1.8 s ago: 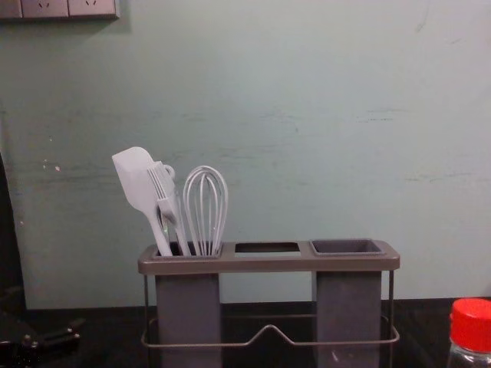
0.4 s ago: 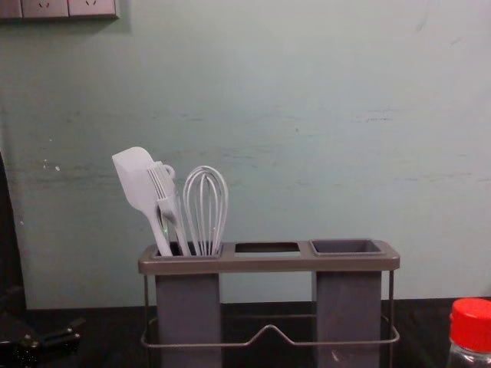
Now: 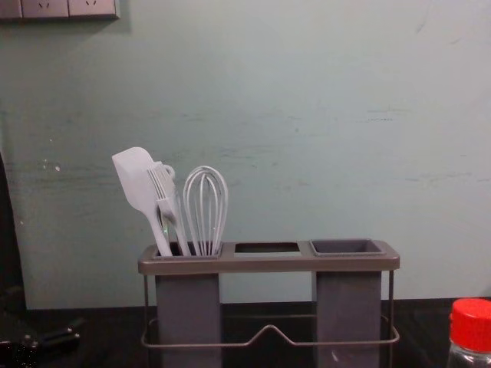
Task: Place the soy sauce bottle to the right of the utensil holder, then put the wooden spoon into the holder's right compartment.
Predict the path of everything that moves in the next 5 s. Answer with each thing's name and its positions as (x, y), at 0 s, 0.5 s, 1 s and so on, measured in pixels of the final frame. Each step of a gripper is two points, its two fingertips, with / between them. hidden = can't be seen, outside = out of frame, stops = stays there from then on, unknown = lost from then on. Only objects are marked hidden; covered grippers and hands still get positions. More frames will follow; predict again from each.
right gripper: outside outside outside outside outside (433, 333)/(474, 295) (423, 345)/(466, 304) (427, 341)/(470, 301) (428, 339)/(471, 300) (429, 332)/(466, 300) (433, 325)/(462, 302)

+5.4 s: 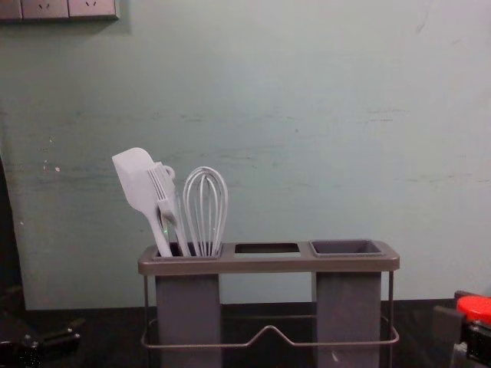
soy sauce bottle with red cap: (473, 340) (479, 331) hidden hidden hidden hidden (474, 326) (451, 307) (438, 309) (433, 310) (433, 310)
right gripper: (438, 322)/(458, 306) (451, 306)/(471, 291) outside outside outside outside (439, 240)/(459, 232) (427, 242)/(448, 234) (419, 242)/(444, 235) (416, 255)/(449, 250) (414, 292)/(451, 292)

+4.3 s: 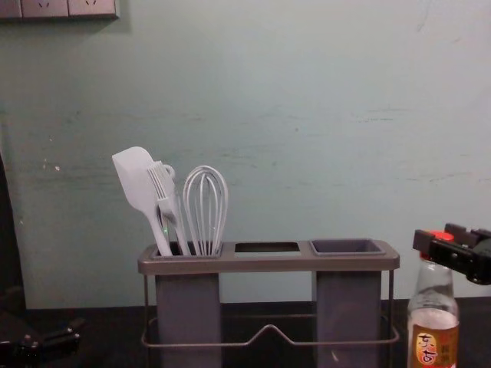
right gripper: (417, 240)/(448, 233) (415, 277)/(450, 276) (412, 314)/(452, 318) (408, 350)/(452, 356) (400, 366)/(445, 366) outside outside outside outside outside outside

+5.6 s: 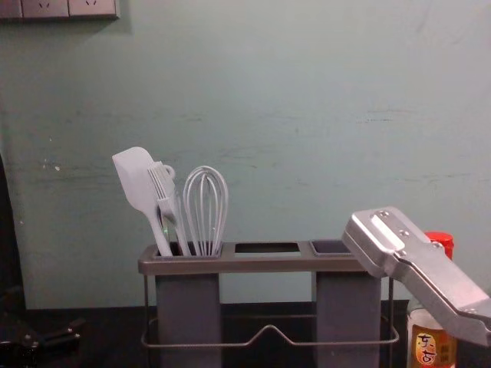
wooden spoon: hidden hidden hidden (430, 316) (473, 204) (473, 202) (473, 201) (422, 198) (337, 133) (316, 136) (330, 237)
right gripper: outside outside outside (362, 308)/(377, 301) (433, 218)/(450, 215) (431, 215)/(448, 212) (430, 214)/(447, 211) (343, 123)/(359, 119) (278, 67)/(292, 64) (266, 69)/(281, 66) (276, 119)/(328, 113)

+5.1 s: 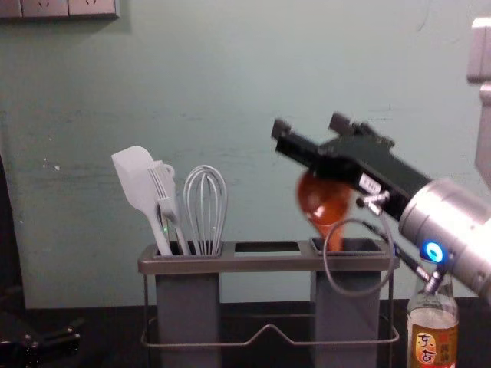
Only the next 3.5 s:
wooden spoon: (333, 257) (367, 247) stops
right gripper: (278, 129)/(338, 123) (327, 41)/(394, 41) (437, 48)/(473, 50) outside (483, 294)/(489, 294) (484, 292)/(489, 292) stops

